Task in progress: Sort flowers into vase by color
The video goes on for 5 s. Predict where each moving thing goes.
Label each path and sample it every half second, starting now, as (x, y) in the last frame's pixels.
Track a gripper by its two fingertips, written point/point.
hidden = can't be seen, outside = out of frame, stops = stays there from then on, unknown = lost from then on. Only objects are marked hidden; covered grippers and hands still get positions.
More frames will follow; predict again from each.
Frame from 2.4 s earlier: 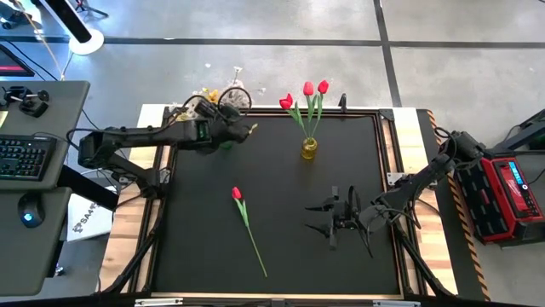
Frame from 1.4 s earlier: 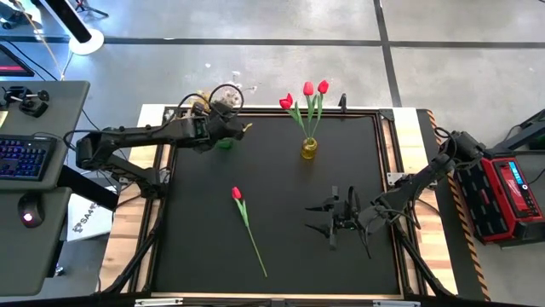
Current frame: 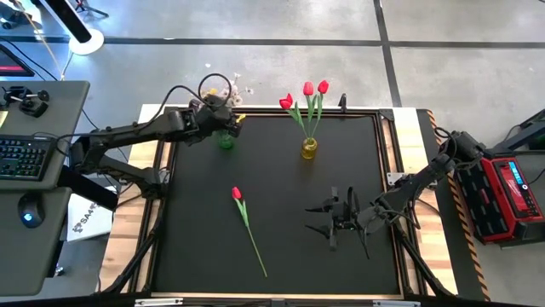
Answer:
red tulip: (247, 225) (247, 225) (247, 225) (247, 225) (247, 225) (247, 225) (248, 225) (275, 195) (297, 160) (317, 123) (319, 113)
left gripper: (228, 119)/(229, 122) (226, 121)/(228, 124) (225, 121)/(228, 128) (224, 119)/(229, 132) (216, 140)/(220, 161) (212, 190)/(217, 202) (217, 188)/(223, 196) (224, 193)/(229, 202) (233, 195)/(237, 205) (242, 198)/(246, 207) (244, 197)/(248, 207)
right gripper: (305, 210)/(305, 225) (305, 210)/(305, 225) (305, 211)/(305, 225) (305, 211)/(305, 225) (296, 210)/(296, 226) (259, 214)/(259, 228) (244, 220)/(246, 224) (272, 195)/(273, 198) (295, 159)/(295, 162) (318, 123)/(317, 125) (318, 114)/(317, 117)

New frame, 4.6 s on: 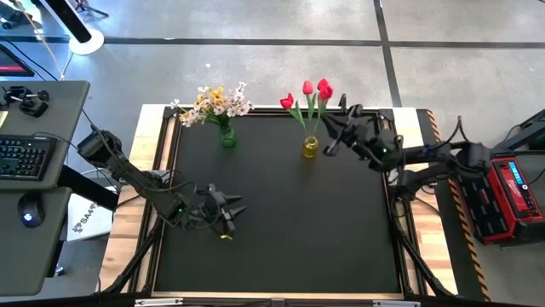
red tulip: (321, 111) (318, 113) (315, 115) (314, 110) (309, 118) (302, 125) (307, 124) (307, 119) stops
left gripper: (243, 197)/(247, 206) (244, 197)/(248, 207) (245, 198)/(250, 208) (246, 200)/(250, 209) (246, 200)/(250, 209) (246, 200)/(250, 209) (246, 196)/(249, 205) (246, 176)/(249, 187) (216, 151)/(218, 161) (209, 153)/(209, 157) (213, 159)/(213, 161)
right gripper: (322, 115)/(320, 118) (318, 114)/(316, 117) (313, 113)/(313, 116) (315, 109)/(313, 112) (309, 117)/(308, 120) (306, 125)/(304, 129) (320, 130)/(316, 140) (337, 168)/(337, 173) (340, 187)/(340, 190) (340, 185)/(340, 187) (339, 172)/(339, 173)

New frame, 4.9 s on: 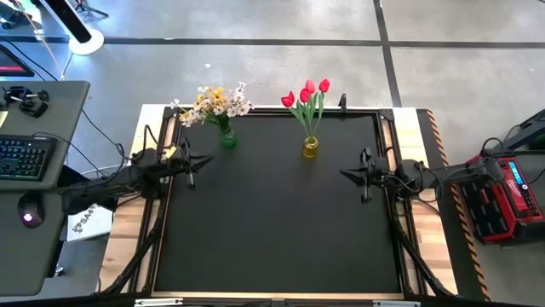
left gripper: (213, 157)/(213, 159) (213, 170)/(213, 171) (215, 174)/(215, 176) (215, 174)/(215, 176) (215, 177)/(215, 178) stops
right gripper: (339, 170)/(339, 171) (341, 179)/(341, 181) (338, 172)/(338, 174) (337, 168)/(337, 170) (342, 161)/(342, 163) (347, 154)/(346, 156) (349, 155)/(348, 156) (346, 166)/(346, 168) (344, 178)/(344, 180) (342, 185)/(342, 187) (342, 185)/(342, 187)

